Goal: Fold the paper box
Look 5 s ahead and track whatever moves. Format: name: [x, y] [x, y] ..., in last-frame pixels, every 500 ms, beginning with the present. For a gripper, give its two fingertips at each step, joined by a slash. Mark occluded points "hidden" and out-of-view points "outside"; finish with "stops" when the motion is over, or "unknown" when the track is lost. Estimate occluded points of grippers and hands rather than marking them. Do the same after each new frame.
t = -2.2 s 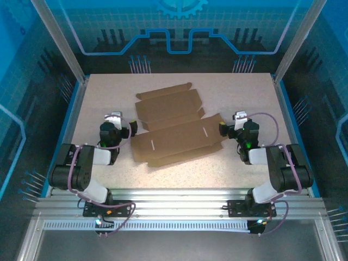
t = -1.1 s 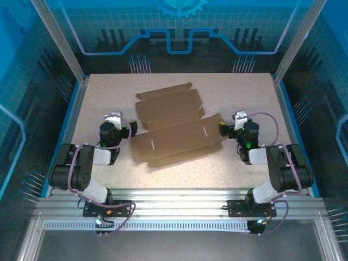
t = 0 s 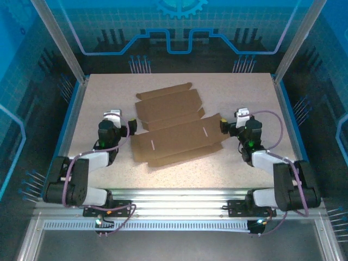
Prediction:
brown cardboard box blank: [175, 126] [175, 126] [175, 126] [175, 126] [177, 127] [180, 130] [184, 134] [183, 133] [179, 131] [177, 129] [176, 131]
robot's left gripper: [114, 119]/[132, 119] [128, 104]/[145, 102] [154, 106]/[169, 103] [157, 107]/[173, 104] [155, 113]/[171, 111] [156, 133]/[171, 126] [157, 122]/[172, 115] [161, 112]/[176, 108] [157, 118]/[173, 115] [153, 142]/[169, 136] [158, 132]/[174, 129]
robot's right gripper: [224, 119]/[243, 116] [192, 124]/[210, 121] [175, 146]/[191, 147] [174, 147]/[191, 150] [180, 146]/[197, 149] [196, 124]/[212, 129] [194, 127]/[211, 129] [188, 153]/[205, 154] [191, 152]/[208, 155] [191, 121]/[207, 125] [186, 119]/[202, 121]

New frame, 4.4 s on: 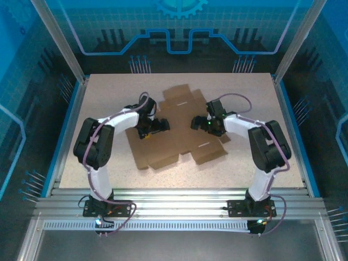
brown cardboard box blank: [177, 128] [176, 131] [178, 133] [183, 136] [189, 140] [191, 141] [190, 141] [186, 140] [184, 139] stops
robot's left gripper: [151, 136]/[167, 131] [159, 136]/[175, 132] [152, 133]/[169, 132] [151, 149]/[168, 145] [169, 160]/[185, 155] [172, 153]/[189, 149] [167, 153]/[184, 153] [168, 160]/[186, 159] [163, 148]/[180, 144] [144, 119]/[161, 115] [131, 120]/[146, 114]
robot's right gripper: [194, 127]/[210, 132] [186, 116]/[202, 119] [190, 135]/[207, 137] [199, 135]/[216, 139] [191, 118]/[207, 122] [193, 115]/[209, 117] [210, 126]/[226, 132] [205, 122]/[221, 128] [195, 113]/[212, 115] [193, 129]/[209, 126] [175, 159]/[190, 154]

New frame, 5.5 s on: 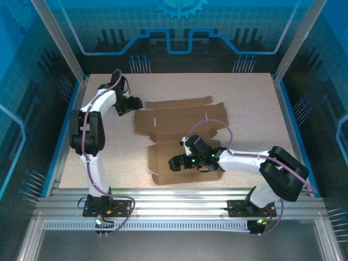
robot's left gripper: [128, 113]/[140, 109] [134, 112]/[142, 109] [135, 114]/[140, 112] [138, 109]/[142, 108] [140, 112]/[143, 111] [142, 111]/[142, 111] [147, 110]/[148, 110] [150, 113]/[150, 113] [149, 118]/[150, 118] [151, 126]/[151, 126] [151, 132]/[151, 132]
robot's right gripper: [171, 164]/[186, 160] [170, 164]/[185, 160] [168, 163]/[183, 159] [168, 163]/[183, 159] [168, 163]/[183, 159] [167, 161]/[182, 158] [170, 159]/[185, 158] [171, 158]/[187, 158] stops

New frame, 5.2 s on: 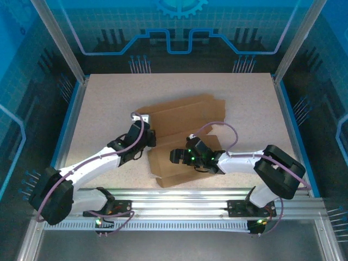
brown cardboard box blank: [184, 139] [192, 143] [196, 144] [196, 145] [194, 147] [191, 150] [191, 152] [190, 153] stops
robot's left gripper: [152, 134]/[152, 134] [160, 138]/[161, 138] [166, 139]/[166, 139] [161, 142]/[161, 142] [161, 141]/[161, 141] [148, 142]/[149, 142] [152, 144]/[152, 144] [155, 144]/[155, 144] [153, 141]/[153, 141] [154, 141]/[155, 141] [155, 143]/[155, 143]
robot's right gripper: [173, 156]/[189, 157] [181, 157]/[197, 160] [188, 161]/[203, 163] [190, 172]/[197, 171] [187, 176]/[188, 176] [181, 175]/[182, 175] [178, 175]/[178, 174] [175, 175]/[175, 175] [170, 174]/[171, 174] [171, 161]/[172, 161] [173, 118]/[181, 116]

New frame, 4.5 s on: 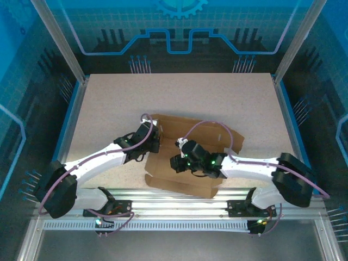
robot's left gripper: [154, 141]/[155, 141] [155, 143]/[155, 143] [155, 143]/[156, 143] [159, 141]/[160, 142] [163, 141]/[164, 142] [163, 142]/[166, 144] [161, 142]/[165, 143] [158, 141]/[163, 142] stops
robot's right gripper: [171, 162]/[172, 161] [174, 119]/[181, 117] [168, 118]/[177, 111] [176, 125]/[182, 119] [183, 129]/[186, 126] [185, 127]/[187, 125] [183, 128]/[187, 125] [182, 128]/[186, 125] [178, 128]/[186, 121] [168, 109]/[179, 103] [177, 114]/[188, 110]

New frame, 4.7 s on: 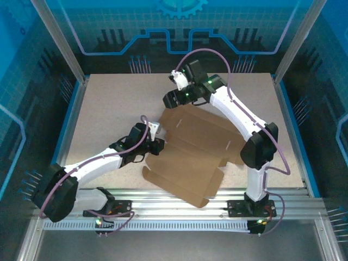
robot's left gripper: [162, 142]/[164, 142] [160, 129]/[164, 130] [165, 107]/[171, 108] [175, 102]/[184, 101] [181, 104]/[192, 103] [179, 102]/[191, 102] [181, 104]/[192, 104] [185, 103]/[195, 103] [192, 104]/[202, 105] [196, 108]/[205, 107] [196, 111]/[206, 109]
robot's right gripper: [165, 103]/[177, 99] [189, 132]/[199, 130] [194, 153]/[201, 153] [204, 138]/[207, 139] [210, 129]/[210, 129] [210, 133]/[210, 133] stops

